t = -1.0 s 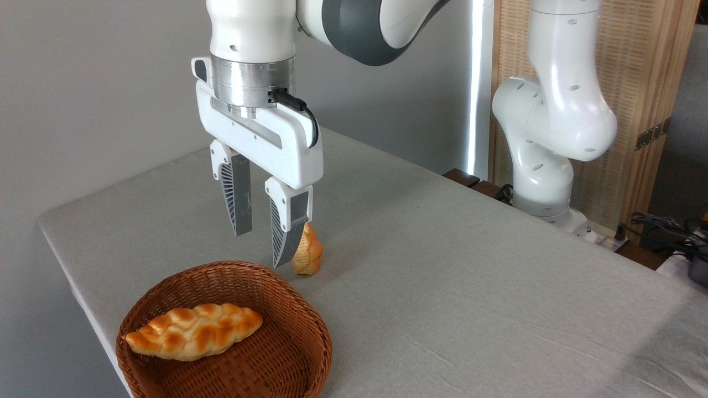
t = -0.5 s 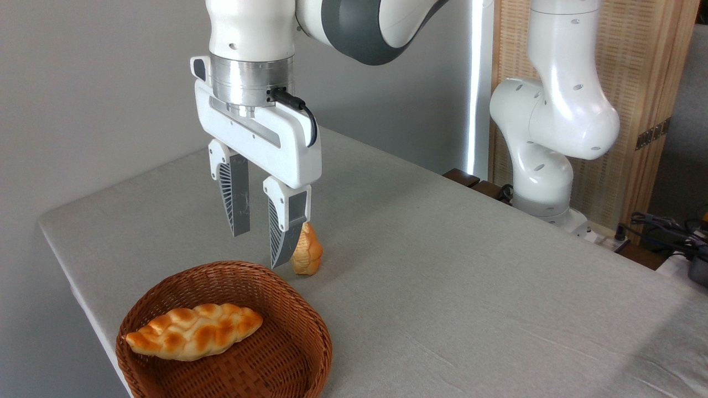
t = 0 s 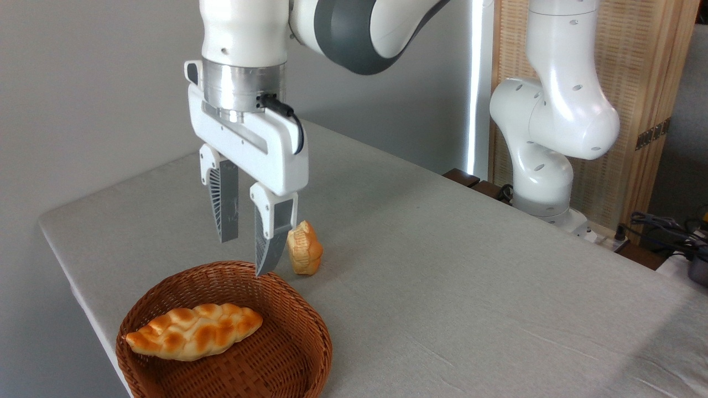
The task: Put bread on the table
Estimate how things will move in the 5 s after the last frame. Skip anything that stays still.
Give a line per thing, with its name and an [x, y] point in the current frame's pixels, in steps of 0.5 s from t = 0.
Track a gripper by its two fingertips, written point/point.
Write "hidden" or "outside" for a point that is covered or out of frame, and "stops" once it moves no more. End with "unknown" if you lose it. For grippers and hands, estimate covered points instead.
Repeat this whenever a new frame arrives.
braided bread loaf: [194, 332] [194, 332] [194, 332] [195, 333] [195, 333] [195, 333] [196, 334] [197, 333] [199, 328] [195, 290] [246, 259]
robot gripper: [228, 240]/[264, 274] [187, 287]/[209, 325] [172, 304]/[189, 343] [174, 314]/[190, 353] [175, 316]/[189, 356] [175, 317]/[190, 356] [178, 322]/[193, 357] [179, 321]/[193, 354] [184, 320]/[194, 341] [181, 281]/[193, 300] [230, 252]/[246, 269]

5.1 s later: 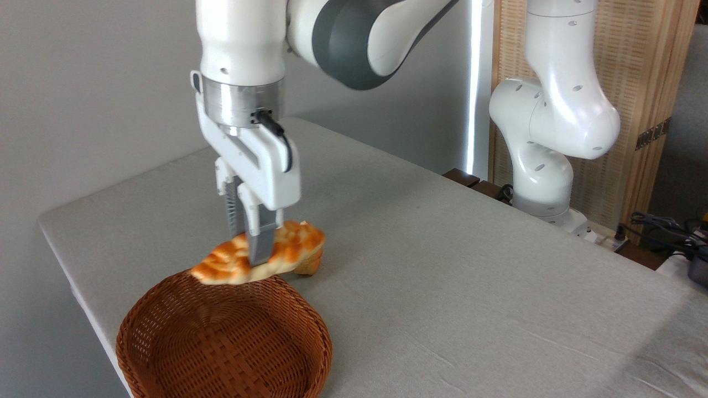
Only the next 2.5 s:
braided bread loaf: [259, 253] [329, 247] [354, 267] [355, 283] stops
robot gripper: [242, 247]/[260, 263] [308, 242]/[330, 259] [332, 257]/[358, 277] [318, 256]/[354, 285] [278, 234]/[314, 265] [254, 221]/[290, 253]

